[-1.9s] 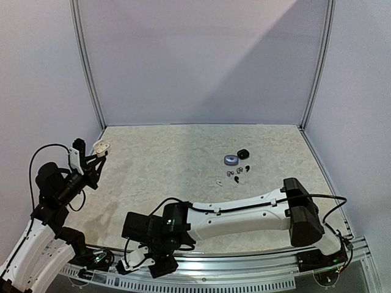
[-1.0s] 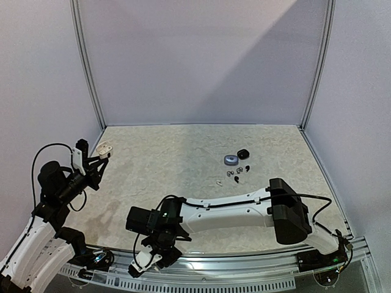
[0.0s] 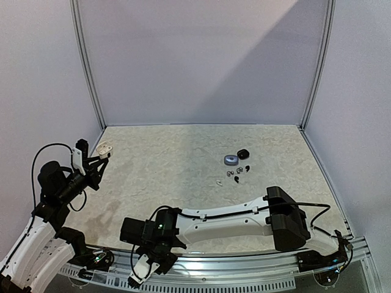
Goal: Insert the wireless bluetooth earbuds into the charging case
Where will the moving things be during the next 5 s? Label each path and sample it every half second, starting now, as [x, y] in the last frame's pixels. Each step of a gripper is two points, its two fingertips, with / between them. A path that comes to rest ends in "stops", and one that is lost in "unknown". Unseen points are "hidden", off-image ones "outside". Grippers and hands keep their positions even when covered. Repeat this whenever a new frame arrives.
white charging case: [104, 150] [104, 150] [104, 150] [104, 150] [106, 151] [110, 153] [111, 154] [111, 154] [125, 155] [151, 152] [163, 155]
robot's left gripper: [103, 158]/[107, 160] [103, 158]/[107, 160] [103, 158]/[107, 160] [103, 158]/[107, 160] [104, 158]/[108, 161] [109, 162]/[113, 164] [110, 162]/[113, 165] [109, 162]/[113, 164] [116, 163]/[120, 166] [149, 156]/[151, 160] [158, 160]/[160, 164]
robot's right gripper: [156, 272]/[149, 267] [152, 271]/[146, 267] [147, 267]/[143, 263] [151, 260]/[148, 256] [200, 203]/[200, 199] [248, 201]/[250, 197] [242, 205]/[245, 200] [229, 209]/[234, 199] [233, 188]/[243, 179] [243, 187]/[239, 172] [241, 203]/[234, 193]

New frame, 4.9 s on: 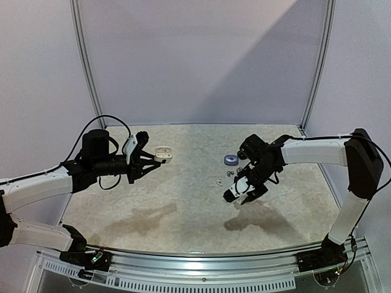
white earbud: [238, 201] [239, 203] [234, 195] [236, 190] [248, 191] [251, 193] [251, 194] [249, 195] [239, 195] [238, 194] [245, 193]
robot's right gripper: [242, 203]/[235, 192] [241, 205]/[236, 199] [237, 201]/[235, 198] [233, 188]/[234, 185] [248, 190]/[251, 189] [248, 191]/[254, 189] [246, 192]/[255, 189] [248, 192]/[252, 190] [232, 193]/[236, 192] [236, 191]/[243, 189] [245, 190]/[252, 188]

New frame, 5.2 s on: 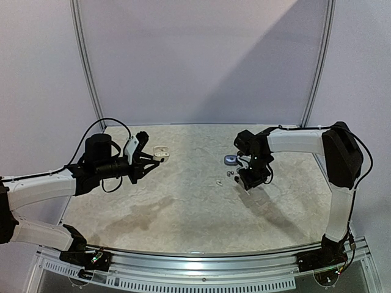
white charging case: [161, 154] [161, 154] [161, 154] [161, 154] [161, 154] [168, 137] [177, 130] [184, 136] [187, 140] [188, 141] [190, 142]
white earbud: [247, 192] [247, 192] [247, 192] [248, 192] [247, 189] [228, 128] [206, 114] [195, 133] [192, 139] [193, 133] [195, 136]
robot's left gripper: [156, 159]/[159, 163] [156, 160]/[159, 163] [156, 159]/[159, 163] [156, 159]/[159, 163] [156, 159]/[158, 163] [162, 148]/[164, 152] [174, 133]/[174, 138] [183, 145]/[183, 152] [183, 144]/[183, 151] [184, 145]/[184, 152] [185, 147]/[185, 153]
robot's right gripper: [247, 188]/[253, 186] [239, 182]/[244, 180] [244, 191]/[249, 188] [247, 190]/[249, 189] [248, 188]/[250, 187] [226, 133]/[228, 132] [206, 109]/[206, 103] [194, 143]/[193, 137] [192, 144]/[191, 139] [194, 135]/[193, 129] [195, 137]/[194, 132]

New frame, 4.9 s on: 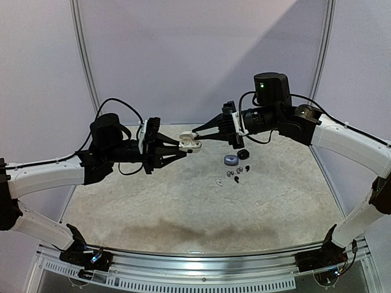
white charging case: [190, 142] [190, 142] [191, 141] [191, 140] [191, 139] [191, 137] [185, 135] [170, 136] [167, 140] stops
white earbud: [194, 136] [195, 136] [196, 137] [196, 138] [195, 138] [195, 136] [189, 135] [174, 135] [170, 139] stops
robot's left gripper: [185, 147]/[185, 153] [186, 146]/[186, 152] [186, 146]/[186, 152] [186, 144]/[186, 150] [186, 144]/[186, 150] [186, 142]/[186, 148] [181, 141]/[183, 145] [165, 142]/[168, 146] [161, 147]/[165, 151] stops
robot's right gripper: [195, 137]/[194, 132] [197, 138]/[196, 132] [198, 139]/[196, 134] [197, 140]/[196, 135] [197, 141]/[195, 131] [199, 143]/[196, 129] [204, 117]/[204, 96] [221, 102]/[232, 101] [212, 158]/[223, 156] [216, 178]/[223, 175] [217, 182]/[223, 179]

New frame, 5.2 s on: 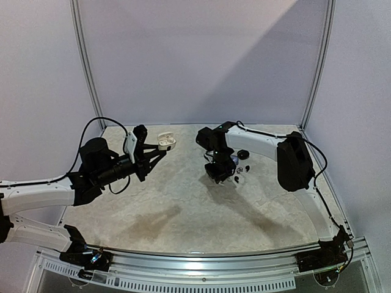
white charging case: [166, 142] [164, 136] [163, 119] [161, 104] [162, 96] [163, 96] stops
white earbud: [170, 141] [168, 135] [166, 119] [165, 103] [165, 95] hidden hidden hidden hidden hidden hidden
white earbud: [220, 183] [216, 178] [194, 81] [171, 82] [160, 90] [157, 93] [158, 94] stops
robot's left gripper: [162, 148]/[165, 152] [160, 145]/[164, 149] [158, 128]/[163, 132] [158, 107]/[163, 111] [159, 101]/[164, 104] [161, 102]/[166, 105] [161, 104]/[166, 107] stops
robot's right gripper: [218, 182]/[222, 180] [216, 181]/[220, 180] [194, 81]/[197, 82] [164, 85]/[166, 85] [161, 85]/[163, 86] [157, 90]/[159, 90] [160, 91]/[163, 91] [161, 90]/[163, 90] [159, 93]/[162, 93] stops

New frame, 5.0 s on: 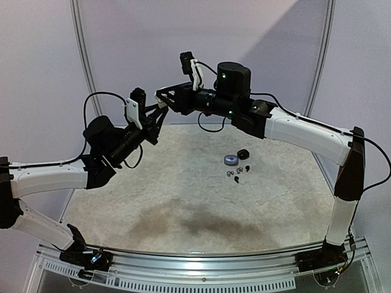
white charging case: [164, 98] [166, 102] [169, 104] [171, 106] [172, 108] [176, 115] [184, 133] [184, 135] [185, 138] [186, 136] [187, 133]
white earbud: hidden hidden [174, 103] hidden hidden hidden [189, 133] hidden hidden hidden hidden
white earbud: [158, 96] [161, 100] [167, 104] [169, 106] [170, 107] [174, 115] [183, 135] hidden hidden hidden hidden
robot's left gripper: [162, 106]/[167, 108] [163, 111]/[168, 113] [165, 112]/[170, 115] [170, 115]/[174, 117] [170, 116]/[174, 119] [171, 117]/[175, 120] [177, 134]/[180, 141] [178, 139]/[181, 145] [180, 142]/[181, 146] [181, 140]/[182, 144] [178, 131]/[183, 143]
robot's right gripper: [158, 94]/[164, 92] [158, 97]/[167, 93] [168, 90]/[173, 87] [171, 101]/[173, 99] [171, 105]/[172, 104] [173, 102]/[174, 101] [177, 99]/[177, 99] [193, 123]/[198, 118] [199, 137]/[201, 116] [187, 136]/[187, 132] [190, 135]/[190, 130]

